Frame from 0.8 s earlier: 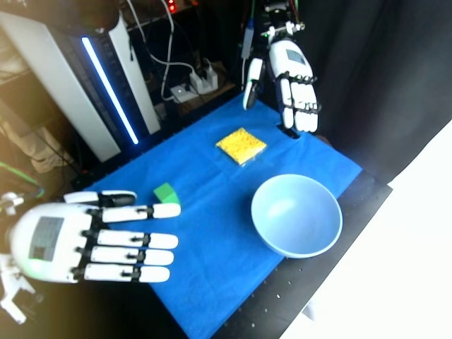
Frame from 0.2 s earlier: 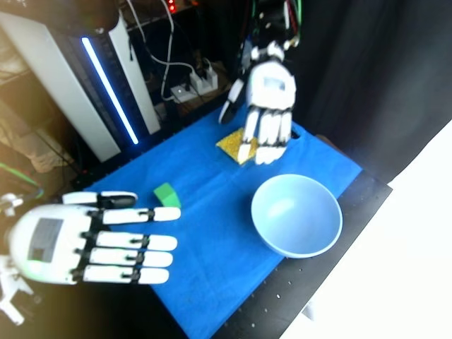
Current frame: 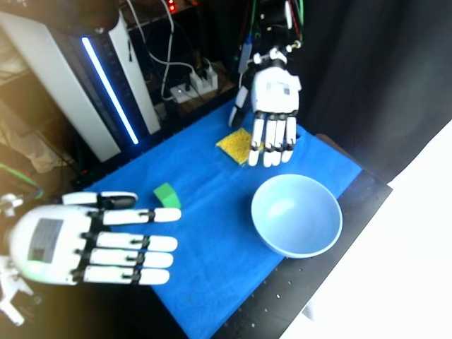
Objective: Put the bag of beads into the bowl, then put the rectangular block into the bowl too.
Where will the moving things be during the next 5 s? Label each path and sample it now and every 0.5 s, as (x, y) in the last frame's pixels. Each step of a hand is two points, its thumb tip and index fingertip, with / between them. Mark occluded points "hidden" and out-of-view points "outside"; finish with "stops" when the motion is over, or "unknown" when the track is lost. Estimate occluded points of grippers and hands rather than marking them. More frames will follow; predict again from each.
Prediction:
bag of yellow beads: (242, 146) (241, 153) (251, 140) (271, 178) (291, 216) (292, 220) (293, 223) stops
green rectangular block: (167, 196) (167, 196) (167, 196) (167, 196) (167, 196) (167, 196) (167, 196) (168, 196) (170, 196) (177, 192) (223, 193)
left robot hand: (137, 200)/(181, 214) (138, 198)/(182, 211) (138, 197)/(182, 213) (147, 198)/(190, 210) (155, 198)/(198, 206) (155, 186)/(201, 192) (155, 173)/(204, 177) (157, 176)/(199, 181) (159, 189)/(189, 197) (167, 186)/(194, 194) (213, 184)/(239, 190)
right robot hand: (232, 126)/(252, 165) (240, 138)/(254, 173) (252, 131)/(264, 147) (274, 156)/(313, 187) (297, 180)/(361, 227) (274, 146)/(331, 177) (251, 111)/(302, 127) (242, 99)/(289, 109) (240, 101)/(286, 114) (238, 101)/(284, 117) (235, 101)/(280, 117)

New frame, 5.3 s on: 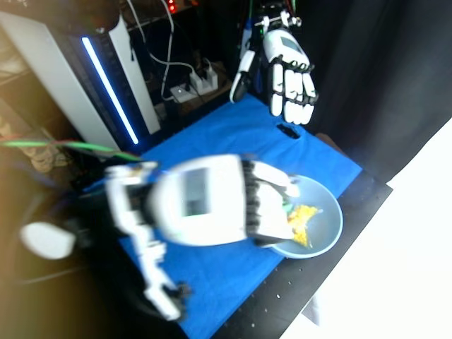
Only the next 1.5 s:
green rectangular block: (283, 201) hidden hidden (278, 210)
left robot hand: (274, 189)/(297, 192) (303, 171)/(341, 169) (239, 151)/(286, 136) (147, 157)/(178, 136)
right robot hand: (233, 102)/(275, 115) (232, 104)/(273, 118) (231, 97)/(275, 101) (228, 84)/(276, 76)

